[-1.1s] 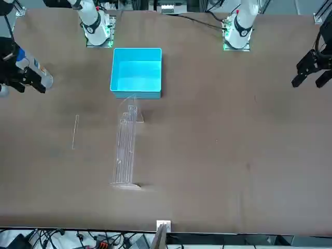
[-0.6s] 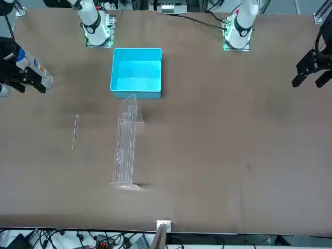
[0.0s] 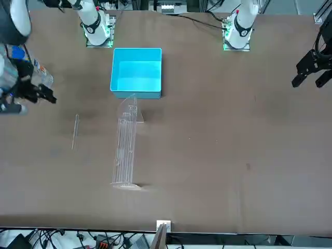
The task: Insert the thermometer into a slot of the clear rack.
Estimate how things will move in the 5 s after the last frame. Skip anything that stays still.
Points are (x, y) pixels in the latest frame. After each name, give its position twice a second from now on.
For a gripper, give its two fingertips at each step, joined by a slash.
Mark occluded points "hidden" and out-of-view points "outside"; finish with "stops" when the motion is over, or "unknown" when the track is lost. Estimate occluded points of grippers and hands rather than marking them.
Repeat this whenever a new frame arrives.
thin clear glass thermometer: (75, 132) (75, 132) (75, 132) (75, 132) (75, 132) (75, 132) (75, 132) (76, 132) (77, 132) (77, 133) (82, 133)
left gripper: (55, 102)/(35, 102) (70, 125)/(53, 125) (74, 132)/(59, 132) (74, 134)/(60, 135) (77, 135)/(64, 136) (81, 137)/(68, 138) (82, 137)/(71, 138) (81, 137)/(73, 138) (80, 138)/(74, 138) (79, 138)/(74, 139) (85, 140)/(79, 139)

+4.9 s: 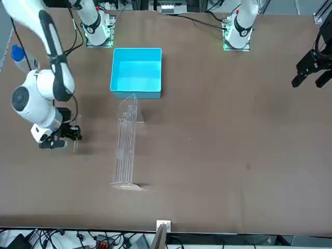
thin clear glass thermometer: (78, 134) (94, 133) (106, 136) (114, 139) (118, 141) (119, 142) stops
left gripper: (80, 140)/(75, 140) (96, 140)/(91, 139) (108, 143)/(102, 141) (115, 146)/(110, 144) (119, 149)/(114, 147) (121, 149)/(114, 147) (122, 149)/(113, 146) (123, 149)/(112, 145) (102, 134)/(87, 132) (80, 119)/(62, 119) (60, 101)/(40, 101)

